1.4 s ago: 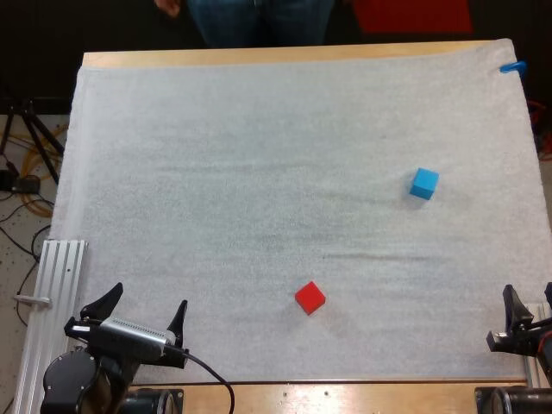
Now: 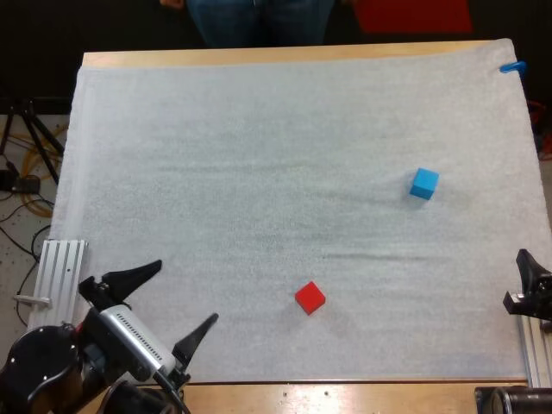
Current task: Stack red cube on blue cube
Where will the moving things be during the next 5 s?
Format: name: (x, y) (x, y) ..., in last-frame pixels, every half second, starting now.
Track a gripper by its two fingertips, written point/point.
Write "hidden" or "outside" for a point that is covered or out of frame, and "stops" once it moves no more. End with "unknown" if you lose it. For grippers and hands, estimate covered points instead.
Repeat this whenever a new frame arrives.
robot's left gripper: (184, 314)/(182, 273) (187, 346)/(196, 301) (186, 349)/(196, 303) (186, 351)/(196, 305) (186, 351)/(196, 305) (186, 351)/(196, 305) (186, 351)/(196, 305) (186, 351)/(196, 305) (188, 345)/(197, 300) stops
robot's right gripper: (547, 270)/(548, 238) (514, 269)/(502, 235) (459, 249)/(439, 220) (373, 272)/(345, 252) (341, 299)/(302, 276) (331, 308)/(295, 284) (321, 306)/(302, 294) (318, 278)/(298, 266) (367, 224)/(350, 206) (427, 187)/(414, 166) (439, 183)/(429, 162)

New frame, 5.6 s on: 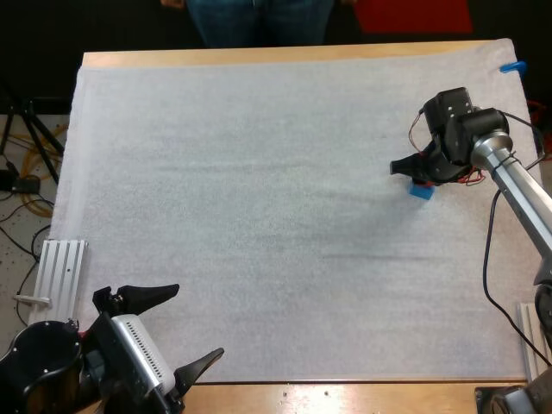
robot's left gripper: (189, 343)/(196, 298) (189, 343)/(196, 298) (189, 343)/(197, 298) (192, 287)/(194, 241) (166, 209)/(151, 155) (151, 205)/(132, 152) (150, 223)/(130, 171) (150, 305)/(132, 271) (155, 359)/(139, 328) (146, 342)/(130, 311) (158, 308)/(135, 273)
robot's right gripper: (434, 184)/(425, 164) (437, 187)/(425, 157) (444, 172)/(433, 139) (469, 146)/(460, 107) (486, 140)/(476, 101) outside outside outside outside outside (529, 294)/(528, 272)

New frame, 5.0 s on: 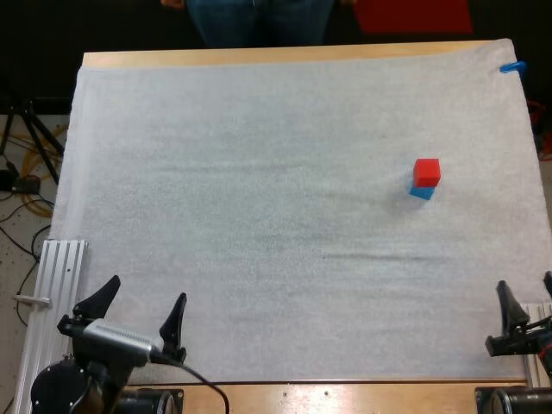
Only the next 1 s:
robot's left gripper: (158, 308)/(135, 273) (159, 306)/(137, 269) (144, 304)/(116, 269)

